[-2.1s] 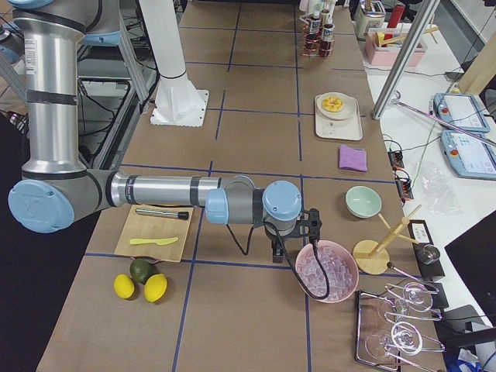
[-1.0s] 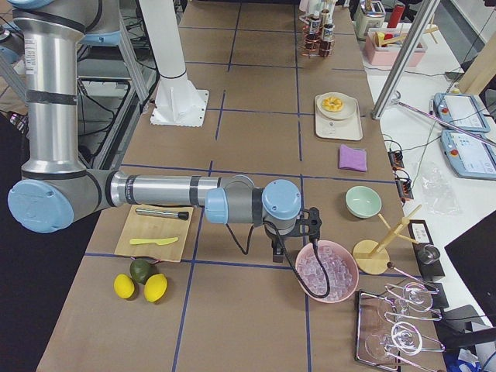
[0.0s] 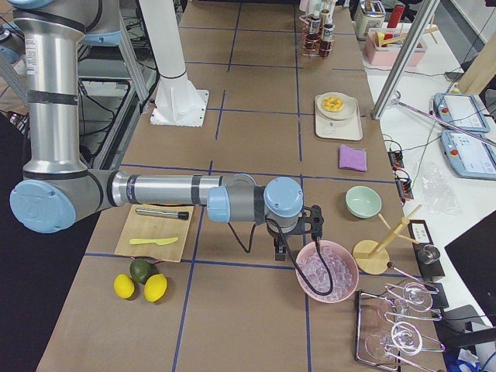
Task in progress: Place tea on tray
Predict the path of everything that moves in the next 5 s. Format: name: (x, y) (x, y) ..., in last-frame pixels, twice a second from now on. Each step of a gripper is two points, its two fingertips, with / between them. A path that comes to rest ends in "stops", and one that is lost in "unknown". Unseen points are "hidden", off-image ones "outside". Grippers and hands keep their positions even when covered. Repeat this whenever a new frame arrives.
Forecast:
robot's left gripper: outside outside outside outside/(300, 5) outside/(308, 5) (310, 5)/(310, 12) (314, 9)/(314, 16) (317, 11)/(317, 17) stops
robot's right gripper: (280, 225)/(280, 253) (281, 221)/(282, 249) (287, 214)/(289, 242) stops

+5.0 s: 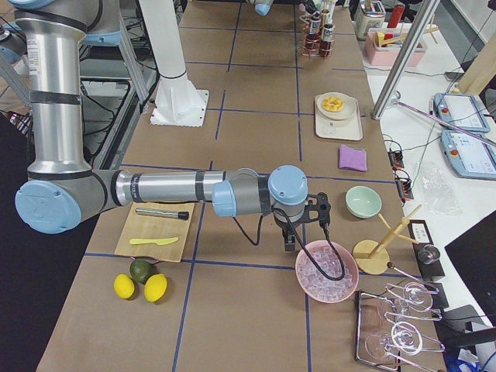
dark tea bottle with white cap: (312, 33) (312, 30) (312, 28) (312, 26) (312, 21) (312, 17) (311, 9) (304, 3) (298, 9) (293, 23) (288, 38)
robot's left gripper: (317, 14)/(317, 17) (316, 15)/(316, 17) (316, 13)/(316, 16) (318, 7)/(318, 10) (319, 4)/(319, 7) (319, 0)/(319, 3) outside outside outside outside (297, 21)/(295, 24)

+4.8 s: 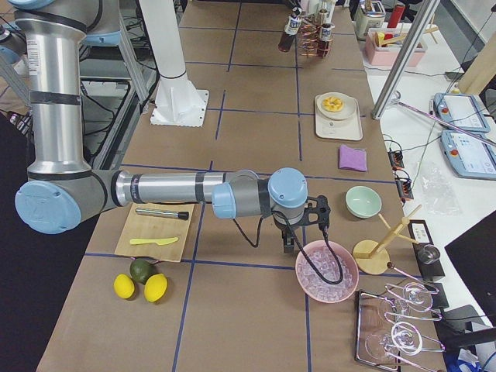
dark tea bottle with white cap: (290, 32) (283, 51) (277, 70) (271, 87) (273, 92) (272, 94) stops
robot's left gripper: (300, 12)/(299, 15) (288, 39)/(286, 41) (281, 60)/(278, 62) (279, 69)/(277, 72) (280, 74)/(278, 77) (280, 75)/(278, 78) (281, 73)/(276, 78) (280, 68)/(274, 75) (286, 58)/(281, 64) (298, 43)/(296, 50) (290, 20)/(288, 29)
robot's right gripper: (287, 217)/(288, 245) (287, 217)/(289, 245) (287, 217)/(288, 245) (287, 217)/(288, 245) (287, 217)/(288, 245) (288, 217)/(289, 245) (288, 217)/(289, 245) (288, 216)/(289, 244) (291, 212)/(293, 240) (306, 197)/(311, 225) (316, 161)/(321, 186)

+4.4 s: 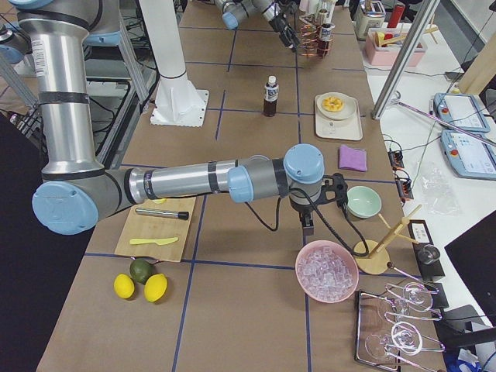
robot's left gripper: (298, 45)/(295, 52) (292, 24)/(290, 33) (284, 6)/(281, 16) outside/(274, 5) outside/(271, 5) stops
robot's right gripper: (302, 201)/(307, 229) (315, 169)/(321, 195) (313, 119)/(316, 139) (296, 86)/(297, 102) (282, 71)/(282, 85) (275, 68)/(274, 81) (272, 71)/(272, 82) (272, 76)/(271, 84) stops

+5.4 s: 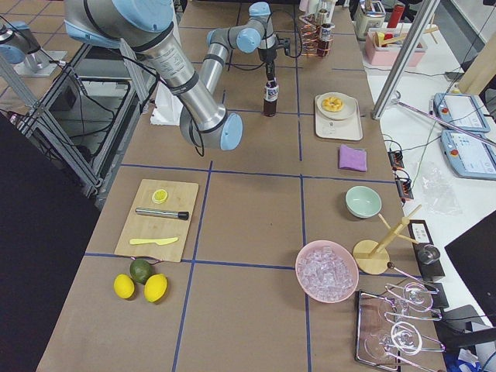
dark tea bottle with white cap: (270, 97) (277, 94) (290, 94) (316, 103) (343, 112) (341, 114) stops
robot's right gripper: (273, 80)/(273, 86) (272, 79)/(272, 83) (292, 75)/(291, 80) (328, 80)/(328, 84) (348, 92)/(348, 97) (349, 96)/(349, 101) (346, 96)/(347, 101) (344, 98)/(345, 102) (344, 93)/(347, 104) (335, 84)/(338, 98) (307, 90)/(310, 105)

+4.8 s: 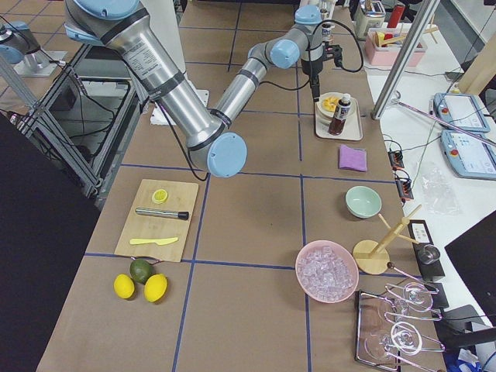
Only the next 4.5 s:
robot's right gripper: (314, 86)/(317, 102) (299, 100)/(303, 115) (296, 129)/(303, 146) (288, 186)/(296, 210) (279, 233)/(283, 262) (271, 249)/(273, 279) (274, 250)/(273, 280) (274, 252)/(273, 282) stops

